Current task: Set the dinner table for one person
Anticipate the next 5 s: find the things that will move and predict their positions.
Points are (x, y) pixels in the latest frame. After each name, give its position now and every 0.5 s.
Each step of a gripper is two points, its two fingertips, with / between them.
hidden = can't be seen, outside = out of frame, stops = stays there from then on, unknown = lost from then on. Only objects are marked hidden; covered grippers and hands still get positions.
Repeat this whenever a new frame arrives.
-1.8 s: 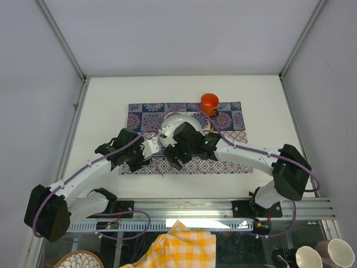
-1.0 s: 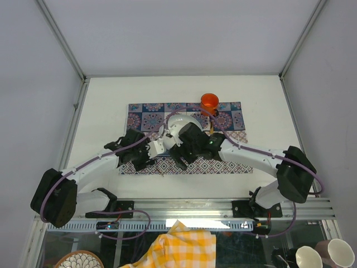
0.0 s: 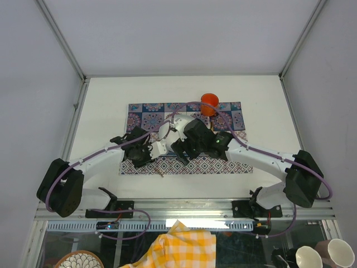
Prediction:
gold fork with dark green handle: (151, 164) (145, 162) (141, 161) (141, 161) (141, 161) (141, 161) (141, 161) (140, 161) (135, 157) (135, 144) (133, 141)
robot's left gripper: (143, 159)/(145, 166) (144, 160)/(144, 162) (140, 163)/(140, 164) (141, 153)/(141, 153) (139, 153)/(141, 155) (141, 159)/(143, 162) (143, 158)/(146, 162) (145, 159)/(146, 160) (139, 155)/(140, 155) (142, 137)/(142, 137) (133, 140)/(134, 140)

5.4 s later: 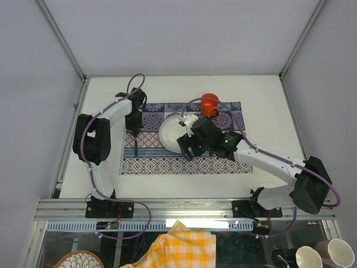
gold fork with dark green handle: (136, 138) (145, 138) (148, 137) (149, 138) (150, 141) stops
robot's left gripper: (136, 136)/(136, 136) (145, 136)/(145, 136) (148, 135)/(148, 135) (148, 136)/(149, 136) (150, 139)/(150, 139) (152, 135)/(153, 135) (152, 135)/(153, 135) (152, 136)/(153, 136) (149, 138)/(155, 138) (142, 139)/(160, 138) (140, 140)/(158, 138)

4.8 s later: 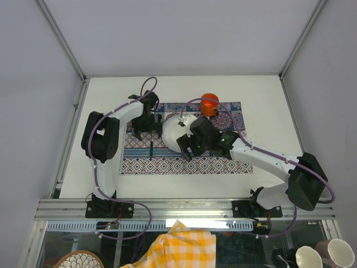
robot's left gripper: (140, 139)/(159, 138) (139, 137)/(157, 137) (136, 133)/(155, 133) (136, 134)/(155, 131) (138, 138)/(157, 135) (139, 134)/(158, 130) (140, 133)/(159, 129) (141, 133)/(160, 129) (142, 134)/(161, 129) (139, 133)/(158, 129) (137, 131)/(157, 127)
robot's right gripper: (183, 155)/(195, 145) (183, 155)/(195, 145) (183, 155)/(195, 146) (190, 148)/(207, 139) (194, 149)/(213, 142) (199, 143)/(219, 137) (203, 139)/(223, 136) (206, 138)/(227, 136) (211, 140)/(232, 138) (213, 139)/(234, 138) (219, 141)/(240, 140)

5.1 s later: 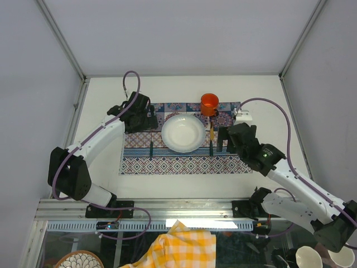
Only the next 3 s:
robot's left gripper: (136, 131)/(155, 126) (126, 126)/(147, 123) (110, 121)/(131, 117) (108, 123)/(128, 119) (105, 124)/(125, 120) (98, 126)/(118, 120) (102, 128)/(118, 123)
robot's right gripper: (219, 141)/(240, 140) (234, 132)/(256, 133) (249, 121)/(269, 126) (242, 127)/(260, 131) (235, 128)/(252, 129) stops

